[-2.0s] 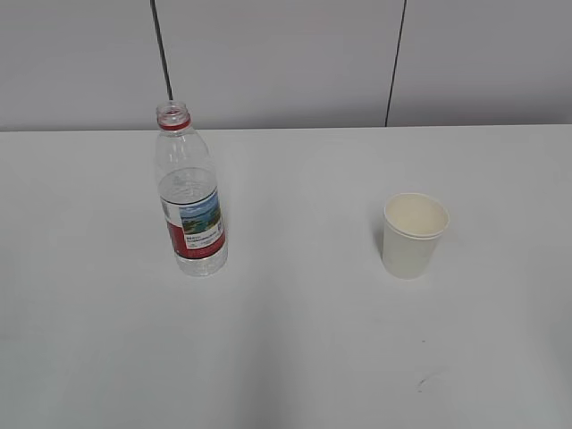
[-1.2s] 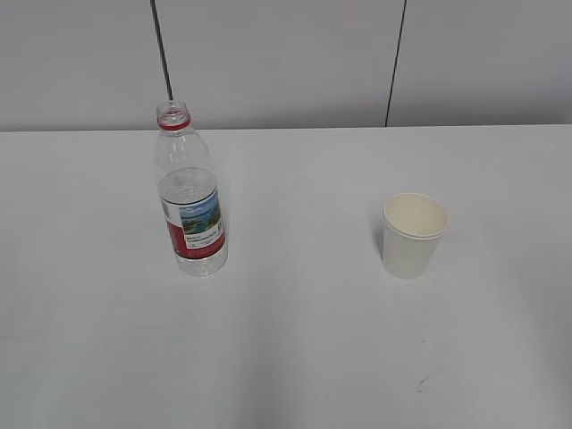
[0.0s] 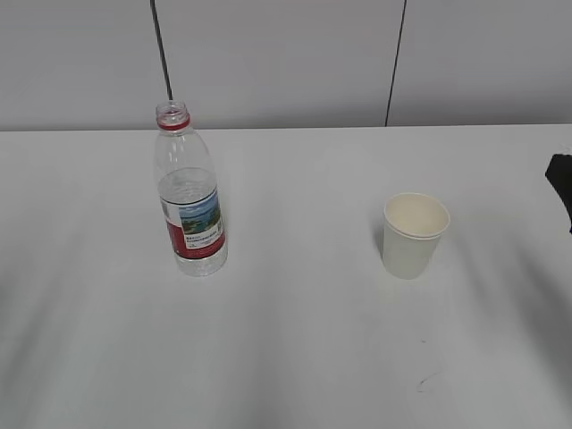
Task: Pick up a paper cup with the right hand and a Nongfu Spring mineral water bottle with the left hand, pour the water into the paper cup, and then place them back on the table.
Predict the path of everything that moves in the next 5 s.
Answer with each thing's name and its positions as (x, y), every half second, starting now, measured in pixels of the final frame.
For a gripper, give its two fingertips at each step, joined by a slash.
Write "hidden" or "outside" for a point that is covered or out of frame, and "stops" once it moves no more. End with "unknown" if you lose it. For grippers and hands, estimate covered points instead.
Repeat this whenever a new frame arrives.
robot's left gripper: outside outside outside outside/(30, 106) (72, 169)/(104, 175) (86, 188)/(116, 197) (122, 212)/(168, 232) (164, 246)/(206, 265) (193, 208)/(233, 222) (195, 202)/(234, 216) (195, 202)/(235, 217)
robot's right gripper: (556, 166)/outside (543, 172)/outside (517, 209)/outside (500, 219)/(552, 216) (476, 234)/(524, 229) (476, 268)/(523, 262) (466, 283)/(512, 275) (464, 285)/(509, 276) (459, 288)/(503, 278) (453, 286)/(498, 275) (424, 273)/(464, 263)

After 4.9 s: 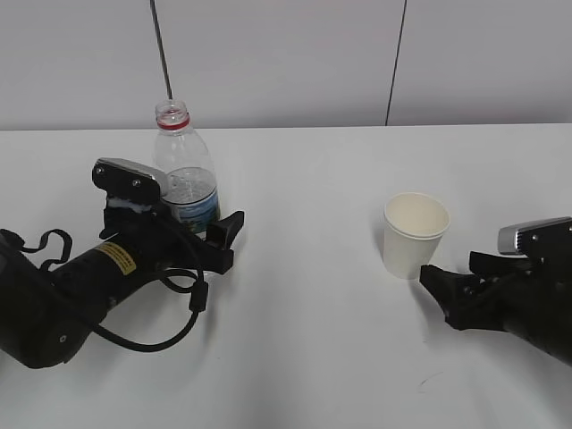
clear water bottle with red label: (190, 198) (190, 198) (190, 198) (190, 198) (190, 198) (190, 198) (190, 198) (194, 198) (195, 193) (196, 184) (195, 179)
white paper cup: (414, 234) (411, 228) (402, 222) (394, 220) (391, 221) (387, 220) (385, 220) (384, 220) (350, 240) (322, 241) (305, 243)
robot's left gripper: (195, 202)/(235, 217) (196, 202)/(235, 217) (196, 202)/(235, 217) (196, 202)/(235, 217) (196, 202)/(235, 217) (196, 202)/(235, 217) (197, 202)/(236, 217) (201, 204)/(230, 215) (204, 204)/(228, 213) (203, 189)/(224, 206) (196, 168)/(215, 190)
robot's right gripper: (429, 276)/(470, 266) (406, 255)/(443, 245) (388, 242)/(422, 229) (371, 239)/(403, 224) (368, 236)/(401, 222) (363, 239)/(394, 225) (364, 237)/(391, 225) (364, 237)/(390, 225) (334, 262)/(353, 243) (295, 286)/(311, 262) (289, 266)/(303, 240)

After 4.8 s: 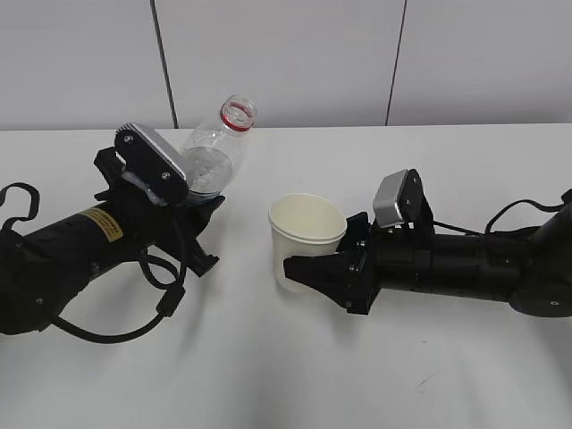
clear water bottle with red label: (197, 179) (192, 179) (189, 175) (188, 169) (187, 166) (186, 162) (184, 160) (181, 161) stops
white paper cup: (306, 241) (304, 245) (302, 249) (301, 253) stops
robot's left gripper: (199, 176)/(219, 196) (192, 165)/(208, 190) (189, 157)/(200, 184) (183, 144)/(193, 172) (182, 132)/(190, 159) (181, 128)/(188, 155) (179, 125)/(187, 152) (175, 124)/(182, 151) stops
robot's right gripper: (291, 266)/(306, 241) (289, 270)/(302, 244) (289, 272)/(301, 246) (288, 277)/(300, 250) stops

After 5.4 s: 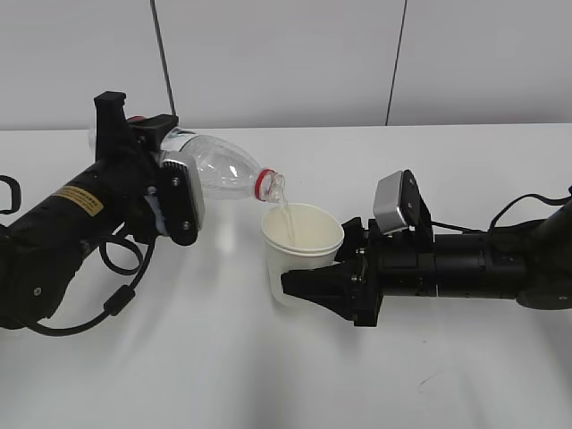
clear water bottle with red label: (180, 161) (180, 161) (182, 161) (186, 162) (185, 162) (185, 162) (185, 162) (185, 160) (185, 158) (181, 154) (167, 140)
white paper cup: (301, 254) (301, 252) (301, 252) (301, 252) (301, 252) (301, 252) (301, 253) (301, 253) (302, 250) (304, 243) (307, 232)
robot's left gripper: (175, 125)/(181, 151) (175, 124)/(181, 151) (181, 125)/(186, 152) (181, 125)/(186, 152) (181, 125)/(185, 152) (181, 125)/(185, 152) (181, 125)/(185, 151) (180, 124)/(185, 150) (181, 122)/(186, 149) (177, 122)/(189, 149) (160, 124)/(184, 145)
robot's right gripper: (288, 279)/(300, 251) (288, 279)/(300, 249) (289, 278)/(300, 247) (289, 278)/(300, 247) (289, 278)/(300, 247) (289, 278)/(300, 247) (289, 279)/(301, 248) (289, 279)/(301, 248) (289, 278)/(301, 248) (290, 268)/(304, 239) (292, 256)/(308, 230)

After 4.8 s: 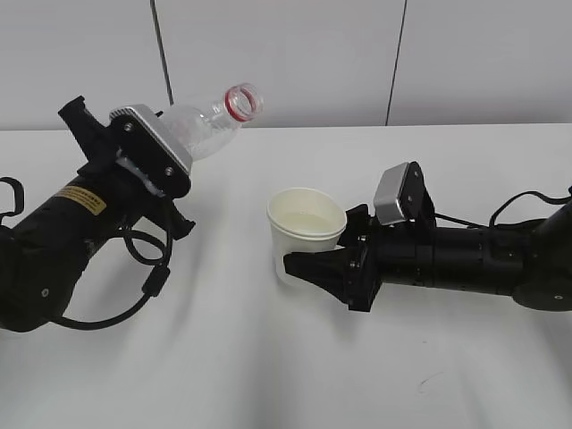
clear water bottle with red label: (170, 145) (159, 130) (158, 141) (157, 141) (157, 140) (156, 140) (156, 140) (156, 140) (152, 142) (142, 137) (147, 155)
white paper cup: (305, 236) (312, 225) (343, 185) (357, 190) (372, 195) (379, 198) (381, 202) stops
robot's left gripper: (167, 123)/(187, 147) (159, 132)/(185, 145) (164, 154)/(190, 161) (163, 153)/(189, 160) (163, 153)/(189, 160) (162, 153)/(188, 160) (162, 153)/(188, 160) (162, 153)/(188, 160) (160, 155)/(186, 162) (147, 152)/(173, 156) (158, 168)/(183, 170)
robot's right gripper: (291, 261)/(306, 233) (296, 248)/(314, 224) (321, 202)/(347, 189) (352, 188)/(382, 177) (357, 206)/(387, 196) (357, 217)/(387, 207) (360, 217)/(390, 209) (366, 238)/(403, 229) (377, 241)/(415, 231) (402, 243)/(443, 232) (414, 246)/(457, 234)

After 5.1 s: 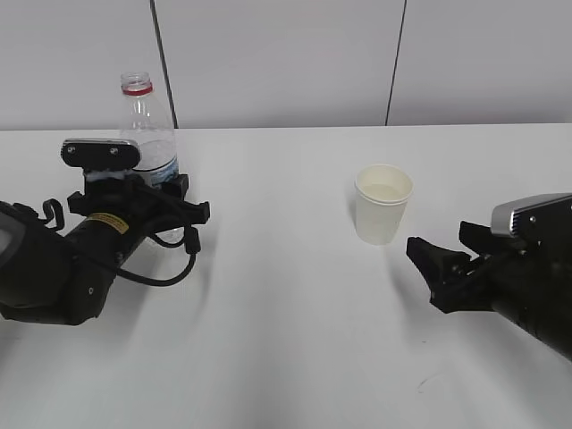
clear water bottle with red label: (150, 162) (150, 162) (147, 167) (144, 172) stops
robot's left gripper: (160, 179)/(184, 181) (157, 179)/(185, 180) (138, 172)/(180, 176) (114, 146)/(160, 149) (104, 113)/(153, 116) (71, 52)/(125, 53) (56, 4)/(110, 8) outside outside outside outside
robot's right gripper: (414, 246)/(457, 234) (414, 246)/(457, 234) (414, 245)/(457, 233) (415, 244)/(459, 232) (423, 239)/(467, 226) (438, 192)/(487, 178) (443, 99)/(496, 84) (486, 21)/(546, 13) (544, 74)/outside (544, 110)/outside (534, 119)/outside

